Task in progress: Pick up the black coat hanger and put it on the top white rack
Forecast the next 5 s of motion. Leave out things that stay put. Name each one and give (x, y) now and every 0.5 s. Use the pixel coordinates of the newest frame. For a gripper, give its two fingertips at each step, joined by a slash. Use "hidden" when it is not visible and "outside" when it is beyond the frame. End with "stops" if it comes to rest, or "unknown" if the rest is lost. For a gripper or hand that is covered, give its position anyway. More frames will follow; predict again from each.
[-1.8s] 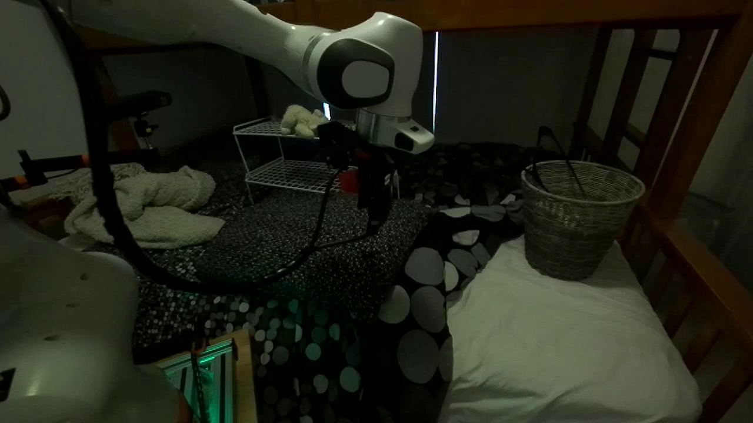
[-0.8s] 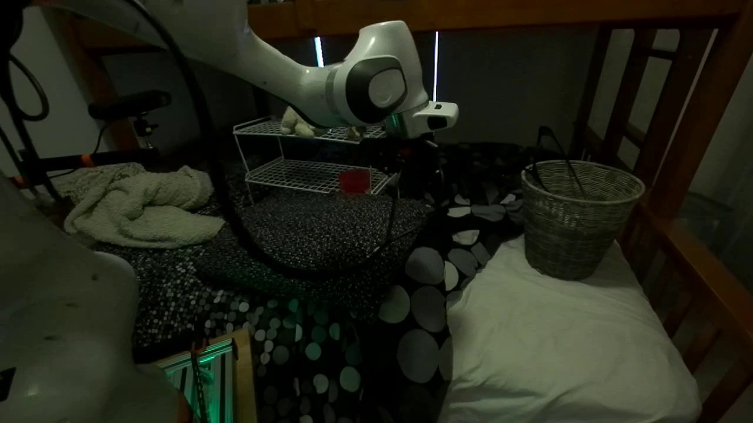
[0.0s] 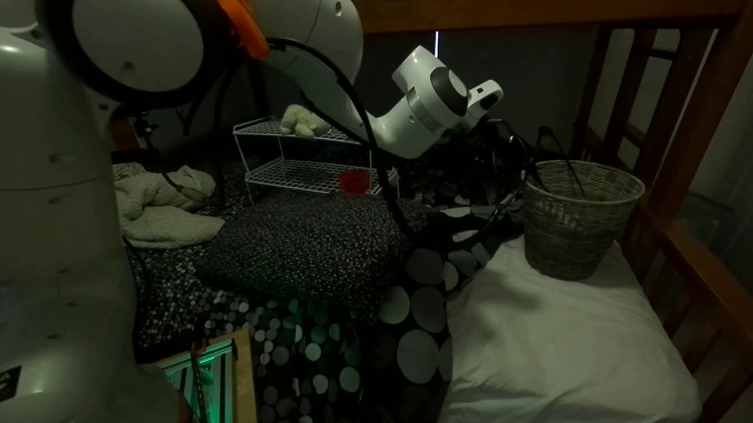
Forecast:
black coat hanger: (559, 172) (559, 172) (559, 172) (559, 169) (562, 155) (565, 129) (540, 127) (516, 126) (475, 116) (451, 112) (436, 117)
gripper: (532, 170)/(501, 174) (528, 160)/(497, 162) (520, 180)/(491, 175) (510, 173)/(496, 172) (501, 168)/(499, 168) (504, 145)/(502, 146) (480, 147)/(478, 148) (492, 101)/(490, 102) (466, 84)/(464, 86) (437, 88)/(435, 89) (438, 94)/(436, 96)

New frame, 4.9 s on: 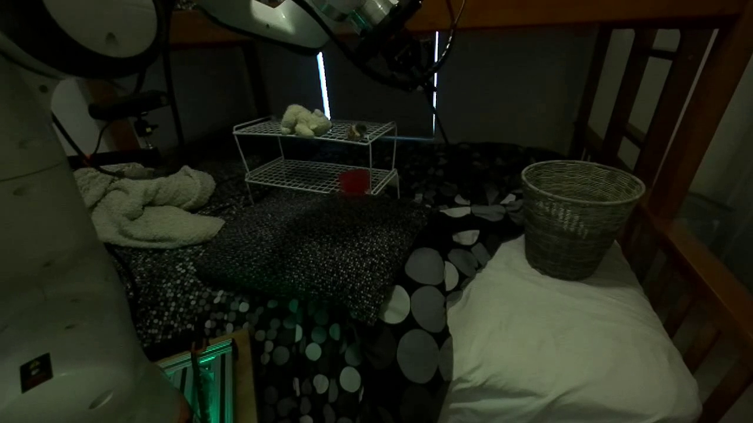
black coat hanger: (435, 112) (437, 151) (433, 141) (418, 141) (417, 149) (418, 160) (410, 168) (391, 176) (384, 187) (398, 187) (405, 176)
gripper: (437, 91)/(435, 92) (433, 128)/(431, 130) (428, 117)/(427, 117) (421, 117)/(420, 118) (420, 123)/(419, 124) (420, 125)/(419, 126) (408, 126)/(407, 127) (383, 120)/(382, 121) (377, 124)/(376, 125) (400, 134)/(399, 135) (401, 131)/(399, 133)

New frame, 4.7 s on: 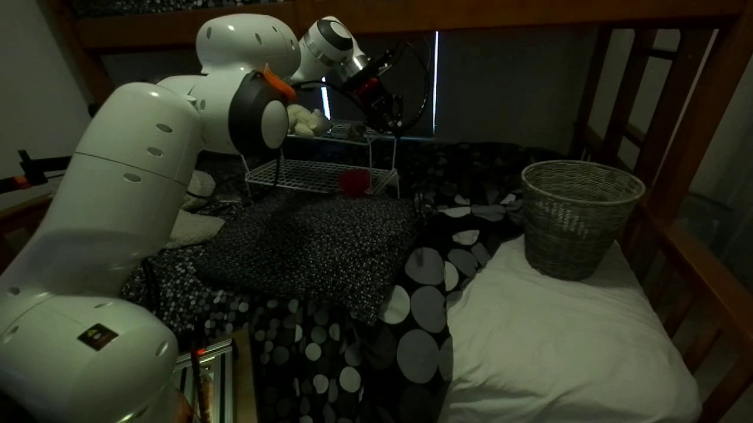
black coat hanger: (407, 184) (403, 169) (398, 145) (394, 110) (393, 83) (389, 68) (388, 71) (375, 88) (363, 91) (358, 91) (363, 84)
gripper: (404, 135)/(403, 136) (395, 124)/(394, 125) (390, 102)/(388, 104) (378, 68)/(376, 70) (366, 37)/(365, 39) (363, 24)/(363, 26) (363, 25)/(363, 27) (350, 41)/(349, 43) (339, 44)/(339, 46) (335, 51)/(334, 53) (336, 41)/(336, 43)

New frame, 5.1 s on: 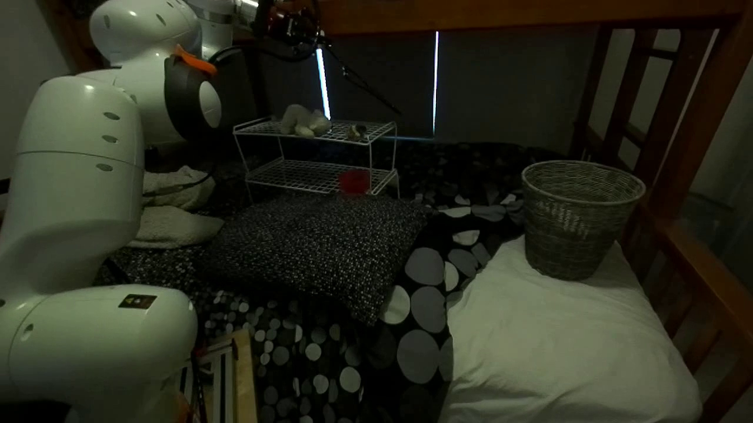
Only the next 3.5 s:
black coat hanger: (362, 82) (333, 92) (346, 103) (350, 115) (344, 125) stops
gripper: (334, 39)/(333, 41) (302, 44)/(301, 46) (322, 64)/(322, 66) (325, 60)/(322, 76) (301, 49)/(293, 75) (284, 41)/(274, 67) (264, 46)/(249, 71) (272, 49)/(256, 74)

